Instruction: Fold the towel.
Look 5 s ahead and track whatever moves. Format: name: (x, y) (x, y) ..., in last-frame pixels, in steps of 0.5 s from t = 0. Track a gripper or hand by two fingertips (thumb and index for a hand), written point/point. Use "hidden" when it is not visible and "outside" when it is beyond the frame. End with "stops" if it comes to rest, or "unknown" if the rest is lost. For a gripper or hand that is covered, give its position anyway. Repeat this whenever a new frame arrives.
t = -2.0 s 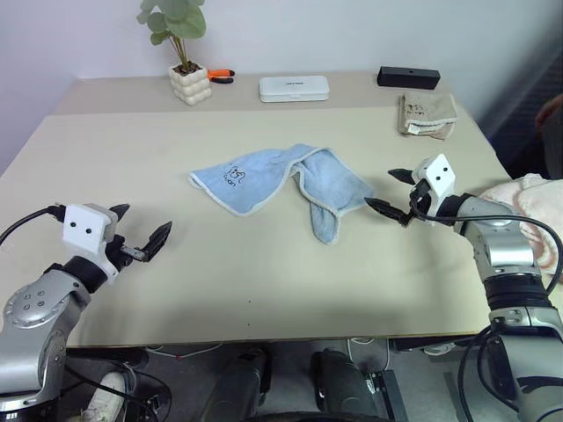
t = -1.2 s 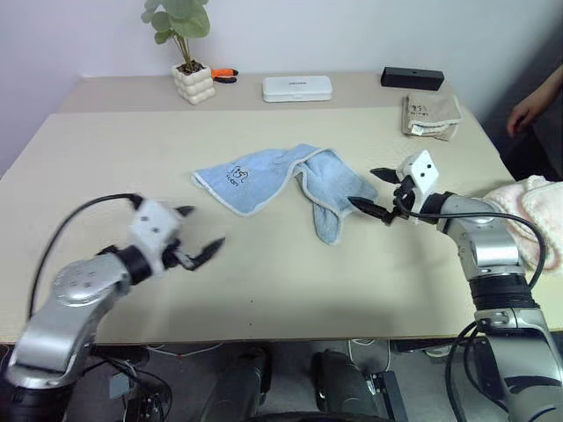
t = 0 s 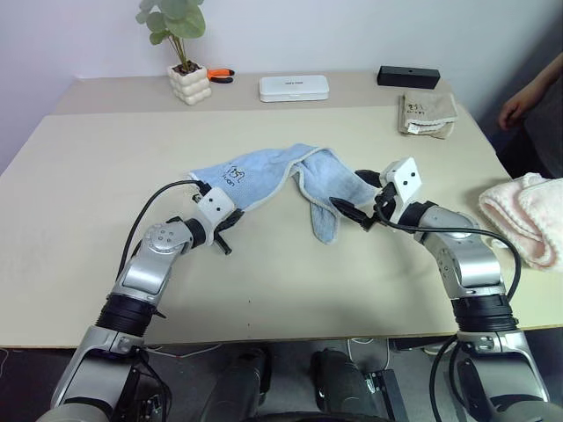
light blue towel: (287, 183) (275, 192) (273, 194) (266, 171) (244, 131) (244, 192) (246, 228) (244, 226) (238, 218) (243, 219) (243, 219)
left gripper: (239, 210)/(244, 212) (187, 224)/(192, 227) (178, 227)/(182, 229) (156, 180)/(161, 183) (92, 99)/(97, 102) (102, 201)/(107, 204) (105, 236)/(110, 238) (109, 228)/(114, 230) (114, 215)/(119, 216) (69, 207)/(111, 214) (172, 213)/(204, 234)
right gripper: (355, 171)/(329, 198) (367, 163)/(341, 185) (365, 170)/(349, 182) (367, 146)/(365, 149) (377, 87)/(375, 92) (360, 164)/(359, 171) (357, 205)/(356, 211) (349, 187)/(348, 193) (339, 177)/(337, 182) (367, 150)/(351, 174) (350, 198)/(346, 211)
human hand: (511, 124)/(502, 129) (518, 128)/(510, 132) (517, 127)/(508, 131) (515, 122)/(505, 125) (510, 110)/(497, 114) (499, 121)/(488, 126) (508, 127)/(495, 134) (517, 137)/(507, 142) (509, 139)/(501, 144) stops

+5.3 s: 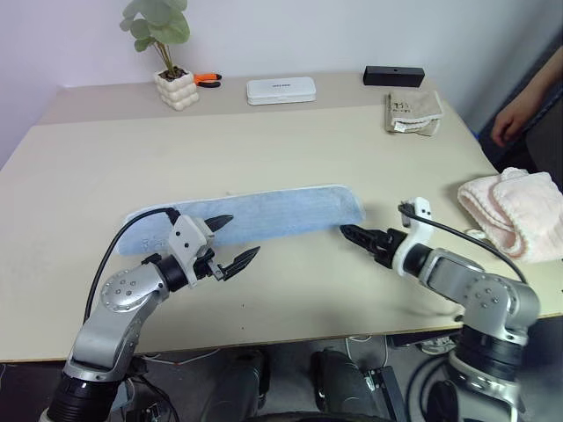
light blue towel: (243, 219) (246, 218) (265, 217) (273, 218) (271, 218) (271, 218) (271, 218) (271, 218) (261, 216) (243, 217) (225, 219)
left gripper: (234, 216)/(260, 246) (236, 234)/(260, 265) (241, 235)/(265, 266) (242, 235)/(266, 266) (233, 230)/(259, 258) (214, 238)/(245, 257) (205, 232)/(220, 244) (202, 226)/(205, 232) (191, 213)/(193, 216) (188, 202)/(191, 205) (184, 190)/(189, 193)
right gripper: (340, 226)/(343, 233) (351, 206)/(353, 211) (353, 193)/(355, 197) (319, 204)/(318, 209) (318, 187)/(306, 199) (309, 198)/(303, 206) (285, 198)/(278, 221) (273, 192)/(262, 228) (274, 194)/(264, 225) (277, 197)/(271, 215) (279, 200)/(278, 206)
human hand: (506, 139)/(501, 146) (515, 140)/(510, 149) (519, 142)/(514, 152) (531, 150)/(525, 158) (544, 153)/(538, 160) outside outside outside outside outside outside

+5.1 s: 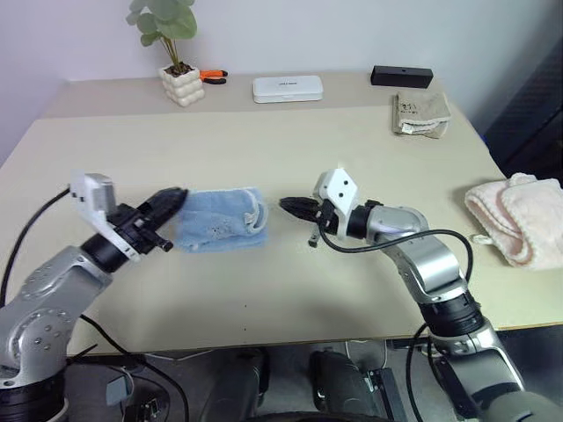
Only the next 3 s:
light blue towel: (222, 219) (217, 221) (214, 223) (216, 222) (235, 189) (336, 172) (388, 168)
left gripper: (184, 188)/(188, 191) (195, 227)/(200, 229) (165, 226)/(169, 229) (161, 249)/(165, 251) (176, 246)/(179, 249) (212, 235)/(216, 238) (231, 229)/(235, 232)
right gripper: (280, 200)/(279, 204) (235, 219)/(233, 222) (273, 195)/(256, 216) (235, 226)/(239, 232) (254, 186)/(257, 191) (350, 181)/(352, 185) (400, 180)/(400, 186)

